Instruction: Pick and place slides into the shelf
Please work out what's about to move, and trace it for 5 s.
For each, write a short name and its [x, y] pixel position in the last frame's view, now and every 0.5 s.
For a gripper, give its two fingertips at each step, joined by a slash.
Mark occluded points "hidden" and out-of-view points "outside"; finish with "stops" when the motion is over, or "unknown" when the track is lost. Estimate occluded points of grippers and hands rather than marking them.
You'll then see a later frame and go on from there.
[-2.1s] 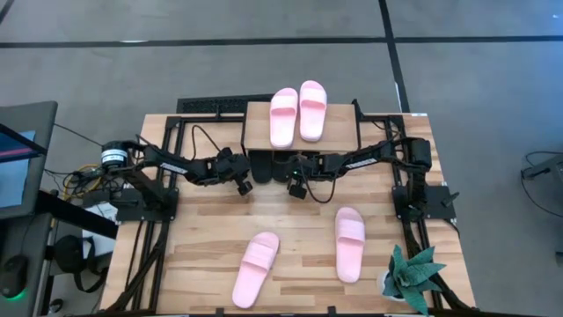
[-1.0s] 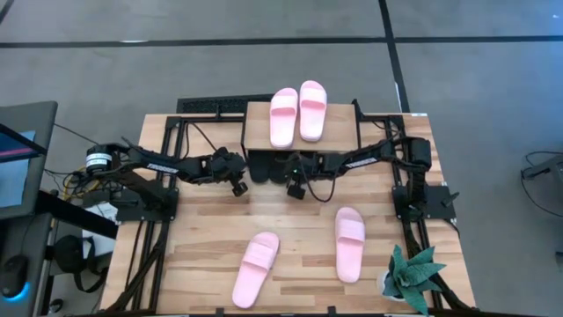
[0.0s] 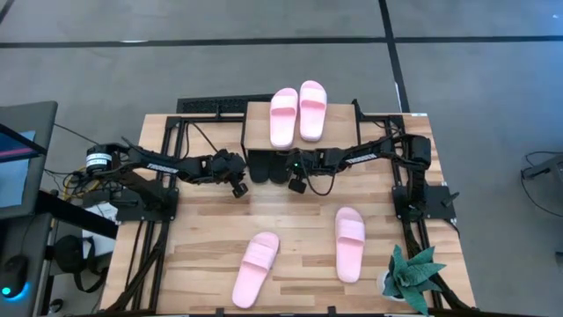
robot's left gripper: [244, 172]/[246, 174] [245, 174]/[246, 176] [246, 181]/[247, 183] [246, 190]/[247, 192] stops
robot's right gripper: [295, 168]/[295, 168] [300, 169]/[300, 169] [306, 171]/[306, 171] [307, 178]/[307, 178] [311, 182]/[311, 182] [315, 177]/[315, 177] [316, 173]/[316, 173] [318, 170]/[318, 170] [319, 166]/[319, 166] [318, 168]/[318, 168] [313, 177]/[314, 174]

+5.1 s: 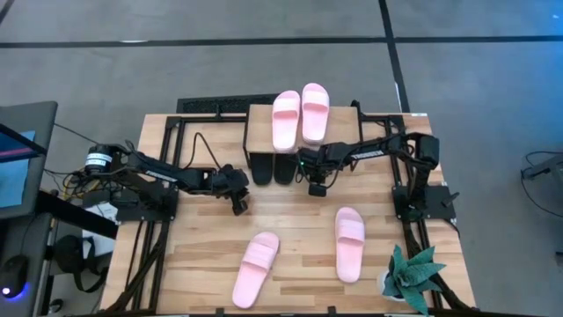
robot's left gripper: [248, 190]/[249, 193] [248, 198]/[249, 200] [247, 202]/[247, 205] [244, 192]/[245, 195] [239, 203]/[240, 205] stops
robot's right gripper: [313, 179]/[313, 176] [311, 189]/[311, 185] [313, 199]/[314, 196] [310, 197]/[310, 193] [327, 206]/[327, 202] [342, 221]/[342, 217] [340, 241]/[341, 238] [342, 254]/[345, 244] [346, 250]/[349, 238] [349, 245]/[352, 234] [354, 234]/[355, 233]

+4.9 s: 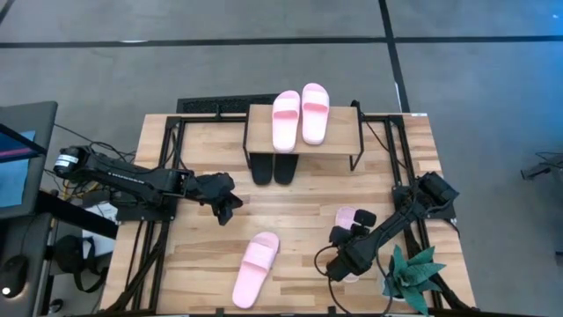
pink slide: [349, 244] [340, 236] [339, 215] [340, 200] [340, 197] stops
robot's left gripper: [243, 203]/[244, 205] [244, 202]/[245, 204] [245, 202]/[246, 204] [245, 202]/[246, 204] [245, 202]/[246, 204] [245, 202]/[246, 203] [245, 202]/[246, 204] [243, 204]/[244, 205] [245, 239]/[245, 241] [244, 240]/[243, 243] [249, 251]/[249, 254]
robot's right gripper: [355, 235]/[356, 231] [347, 221]/[347, 221] [348, 200]/[348, 200] [345, 187]/[345, 187] [345, 185]/[346, 184] [345, 190]/[347, 183] [346, 196]/[349, 188] [350, 210]/[352, 202] [355, 213]/[356, 206] stops

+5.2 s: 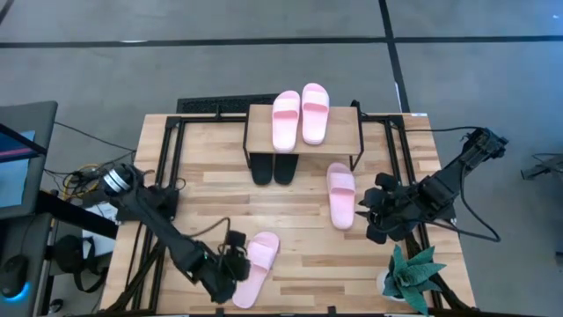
pink slide: [256, 269] [256, 269] [258, 265] [264, 255] [278, 234] [296, 213] [305, 201] [309, 201] [311, 199] stops
robot's left gripper: [250, 260]/[249, 264] [253, 261]/[252, 269] [252, 253]/[252, 261] [258, 245]/[258, 245] [272, 223]/[272, 223] [290, 200]/[290, 200] [296, 186]/[296, 186] [303, 190]/[303, 190] [305, 186]/[305, 186] stops

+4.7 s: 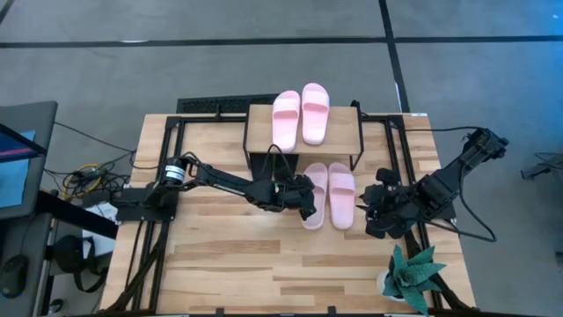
robot's left gripper: [307, 184]/[307, 184] [307, 184]/[309, 188] [330, 203]/[330, 210] [320, 229]/[319, 235] [314, 233]/[312, 239] [312, 233]/[311, 238] [312, 233]/[312, 234] [311, 234]/[311, 235] [312, 232]/[312, 233] [312, 235]/[312, 236] [313, 225]/[313, 226]
robot's right gripper: [357, 205]/[358, 198] [358, 205]/[359, 197] [369, 205]/[370, 197] [364, 219]/[364, 212] [359, 224]/[358, 218] [355, 230]/[354, 227] [348, 234]/[348, 233] [347, 235]/[346, 233] [342, 234]/[342, 233] [341, 233]/[341, 232] [342, 226]/[341, 225]

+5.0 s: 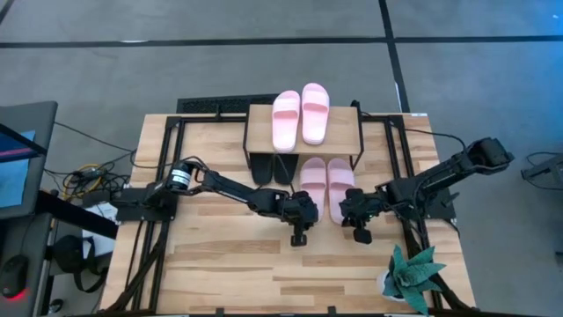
pink slide: [341, 190] [340, 178] [340, 165] [340, 158] stops
pink slide: [312, 189] [312, 180] [313, 166] [314, 158] [313, 153] stops
robot's left gripper: [313, 225]/[313, 226] [314, 211]/[314, 212] [313, 193]/[313, 194] [314, 186]/[315, 187] [315, 185]/[315, 186] [314, 178]/[315, 179] [316, 185]/[316, 186] [297, 194]/[297, 195] [289, 189]/[289, 190] [287, 182]/[287, 183] [289, 179]/[290, 180]
robot's right gripper: [342, 226]/[341, 225] [339, 211]/[339, 210] [338, 195]/[338, 194] [339, 185]/[339, 185] [338, 183]/[338, 182] [338, 180]/[338, 180] [337, 182]/[337, 182] [331, 189]/[331, 189] [326, 193]/[326, 193] stops

